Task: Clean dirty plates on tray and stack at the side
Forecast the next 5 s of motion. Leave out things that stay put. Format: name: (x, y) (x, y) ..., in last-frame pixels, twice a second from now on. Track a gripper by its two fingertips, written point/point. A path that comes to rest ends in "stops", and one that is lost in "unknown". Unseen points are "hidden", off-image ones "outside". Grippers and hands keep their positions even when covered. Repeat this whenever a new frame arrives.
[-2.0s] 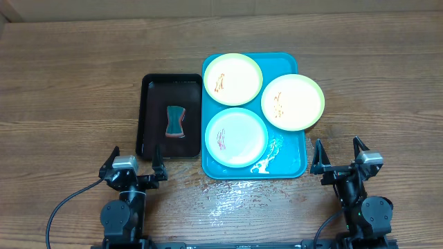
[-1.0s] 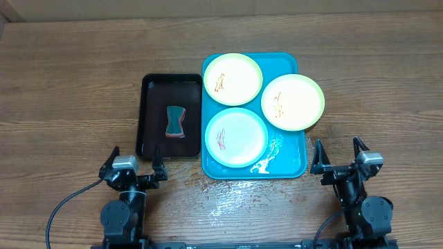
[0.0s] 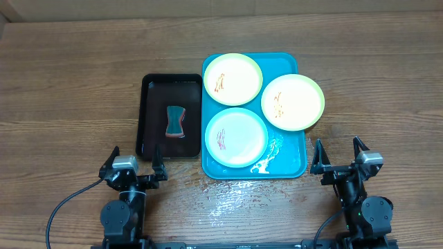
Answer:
robot's left gripper: (119, 149)/(155, 145) (116, 147)/(153, 144) (118, 138)/(157, 138) (125, 117)/(163, 111) (141, 125)/(173, 117) (141, 119)/(170, 114) (151, 119)/(174, 116) (166, 129)/(180, 126) (169, 134)/(185, 133) (171, 125)/(185, 124) (176, 132)/(177, 132)
robot's right gripper: (318, 141)/(354, 138) (317, 141)/(353, 138) (314, 142)/(350, 133) (309, 114)/(347, 112) (269, 136)/(292, 135) (266, 142)/(275, 143) (269, 138)/(269, 138) stops

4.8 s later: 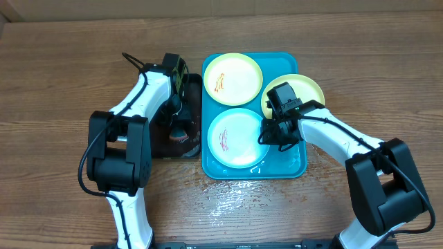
green and red sponge: (179, 130) (176, 127) (174, 130) (177, 132) (194, 123) (212, 114) (230, 128) (225, 137) (219, 138) (223, 142) (222, 143)
robot's left gripper: (178, 125)/(179, 125) (175, 119)/(175, 119) (167, 128)/(181, 128) (166, 128)/(181, 128) (172, 139)/(172, 139) (189, 107)/(190, 107) (242, 126)/(242, 126) (223, 133)/(224, 133) (224, 131)/(224, 131) (244, 147)/(244, 147) (219, 137)/(220, 137)

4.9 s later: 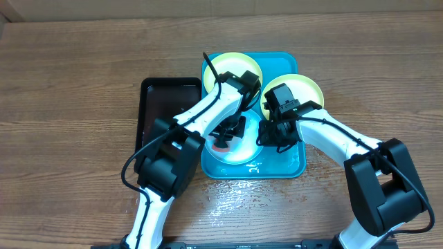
green and red sponge: (221, 142) (225, 145) (228, 148) (227, 148) (216, 140) (220, 142) (231, 150) (231, 153) (227, 147) (224, 142) (235, 148)
robot's left gripper: (221, 139)/(222, 139) (211, 125)/(211, 125) (228, 134)/(228, 134) (236, 152)/(236, 152) (208, 134)/(209, 134) (216, 133)/(216, 133) (238, 152)/(238, 152) (229, 152)/(229, 152) (206, 135)/(206, 135) (227, 140)/(227, 140) (247, 151)/(248, 151)

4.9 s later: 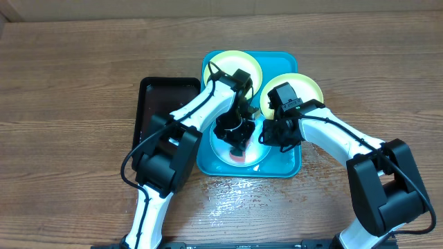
green and red sponge: (239, 151) (224, 139) (209, 127) (185, 124) (166, 138) (167, 142) (166, 140) (166, 140) (166, 140) hidden hidden
light blue plate: (240, 136) (239, 136) (238, 136) (238, 137) (240, 138) (228, 122) (193, 95) (170, 95) (170, 90) (174, 95) (201, 85)
robot's left gripper: (244, 149)/(244, 149) (228, 148)/(228, 148) (210, 138)/(211, 138) (170, 110)/(171, 110) (157, 142)/(175, 138) (139, 118)/(174, 108) (116, 112)/(153, 96) (115, 117)/(152, 101) stops
robot's right gripper: (271, 140)/(271, 140) (271, 140)/(271, 140) (269, 141)/(269, 141) (269, 141)/(269, 141) (269, 141)/(269, 141) (273, 115)/(273, 115) (213, 84)/(213, 84) (205, 88)/(205, 87) (209, 87)/(209, 87) (203, 93)/(203, 93) (203, 93)/(203, 93)

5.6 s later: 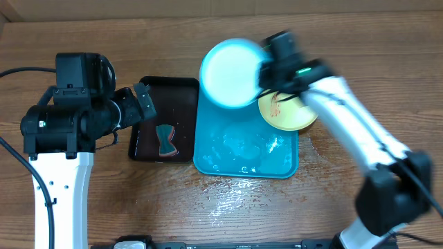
light blue plate: (234, 73) (280, 95) (327, 117) (345, 126) stops
yellow plate: (290, 102) (290, 102) (290, 102) (290, 102) (290, 102) (297, 103) (298, 104) (297, 105) (280, 117) (263, 128) (253, 135)
robot's left gripper: (112, 117)/(150, 101) (112, 117)/(150, 101) (112, 117)/(150, 101) (112, 117)/(150, 101) (112, 117)/(150, 101) (112, 117)/(150, 101) (112, 117)/(150, 101) (112, 117)/(150, 101) (112, 117)/(150, 101) (114, 112)/(151, 96) (133, 130)/(162, 120)
robot's right gripper: (270, 77)/(270, 77) (402, 98)/(402, 98) (377, 142)/(377, 143) (361, 129)/(370, 137) (313, 91)/(328, 95) (312, 111)/(323, 113) (327, 100)/(343, 105) (327, 114)/(327, 114) (311, 113)/(311, 113) (283, 136)/(287, 136) (287, 120)/(294, 120)

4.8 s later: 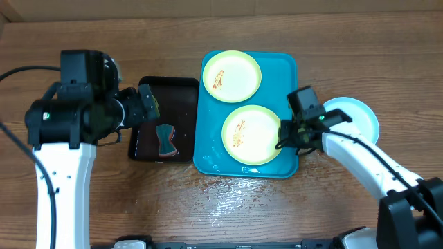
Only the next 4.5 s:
green and red sponge: (166, 140) (165, 142) (164, 144) (160, 137) (155, 123) (157, 128) (162, 138) (170, 133) (180, 120) (188, 109)
robot's left gripper: (121, 118)/(155, 104) (150, 146)/(166, 141) (163, 148)/(164, 148) (153, 122)/(153, 122) (151, 119)/(151, 119) (160, 134)/(160, 134) (161, 139)/(161, 139) (161, 140)/(161, 140) (160, 105)/(160, 105) (209, 102)/(209, 102)
robot's right gripper: (285, 136)/(291, 136) (289, 121)/(297, 121) (295, 121)/(303, 121) (292, 125)/(302, 126) (276, 137)/(277, 137) stops

